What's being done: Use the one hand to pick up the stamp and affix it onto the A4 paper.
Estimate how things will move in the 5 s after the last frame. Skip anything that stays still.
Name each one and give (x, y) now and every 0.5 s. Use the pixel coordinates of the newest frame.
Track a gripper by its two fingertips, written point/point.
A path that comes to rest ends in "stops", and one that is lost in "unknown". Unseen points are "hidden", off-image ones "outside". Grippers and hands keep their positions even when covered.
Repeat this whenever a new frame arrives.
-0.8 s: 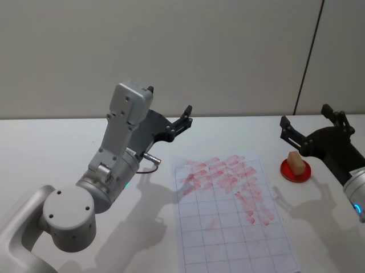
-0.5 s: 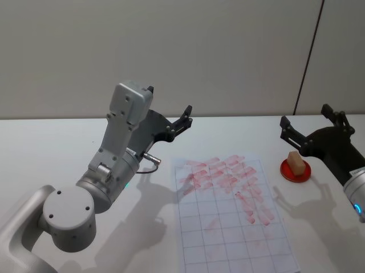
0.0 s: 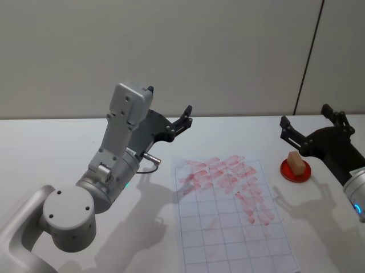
wooden stamp: (296, 163) (296, 163) (296, 163) (296, 163) (296, 163) (296, 163) (296, 164) (296, 165) (297, 166) (296, 168) (296, 155)
robot's right gripper: (283, 122)/(322, 110) (283, 122)/(322, 110) (285, 122)/(323, 111) (290, 132)/(327, 122) (291, 146)/(325, 138) (285, 157)/(319, 150) (285, 164)/(310, 160) (292, 164)/(301, 162) (293, 168)/(300, 166) (291, 172)/(298, 171) (291, 160)/(299, 158)

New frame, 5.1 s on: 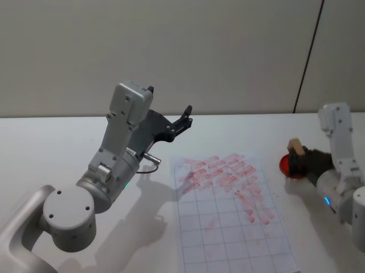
wooden stamp: (296, 152) (283, 133) (257, 150) (242, 170) (241, 174) (239, 178) (239, 177) (246, 155) (264, 131) (282, 136) (288, 147)
robot's right gripper: (292, 152)/(300, 151) (279, 134)/(287, 132) (252, 153)/(260, 150) (238, 177)/(245, 174) (236, 185)/(243, 182) (235, 191)/(242, 188) (235, 189)/(242, 186) (239, 159)/(246, 157) (259, 131)/(267, 129) (282, 144)/(289, 143) (290, 158)/(298, 156)

